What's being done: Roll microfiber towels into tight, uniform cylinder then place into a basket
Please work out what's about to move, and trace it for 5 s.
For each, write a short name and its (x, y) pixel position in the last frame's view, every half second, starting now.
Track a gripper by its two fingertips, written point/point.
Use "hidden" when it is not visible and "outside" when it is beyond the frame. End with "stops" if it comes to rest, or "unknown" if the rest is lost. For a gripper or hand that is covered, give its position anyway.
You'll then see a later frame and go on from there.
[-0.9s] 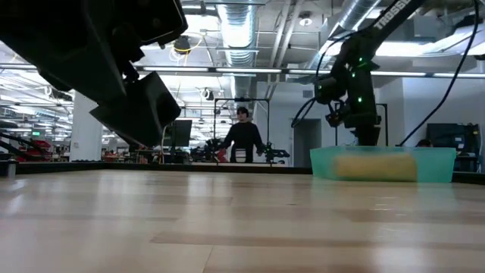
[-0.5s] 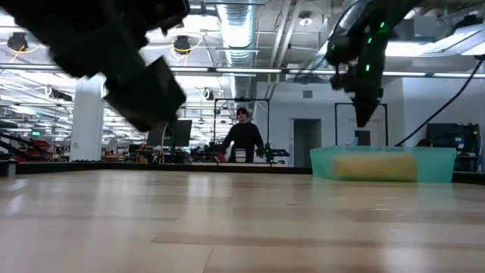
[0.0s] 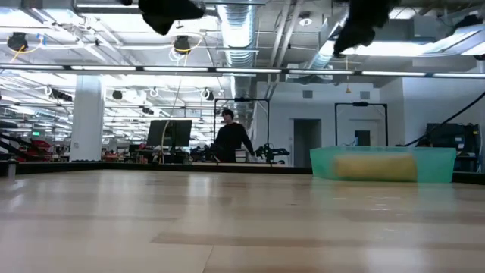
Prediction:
robot's left gripper: (205, 10)/outside (227, 33)/(224, 27) (243, 50)/(243, 50) (189, 78)/(189, 78) (145, 71)/(145, 71) (127, 66)/(127, 66) stops
robot's right gripper: (334, 54)/(334, 59) (346, 45)/(340, 52) (380, 41)/(371, 51) (392, 19)/(381, 32) (384, 43)/(377, 53) (384, 75)/(379, 80) (383, 84)/(379, 88) (380, 87)/(377, 91) stops

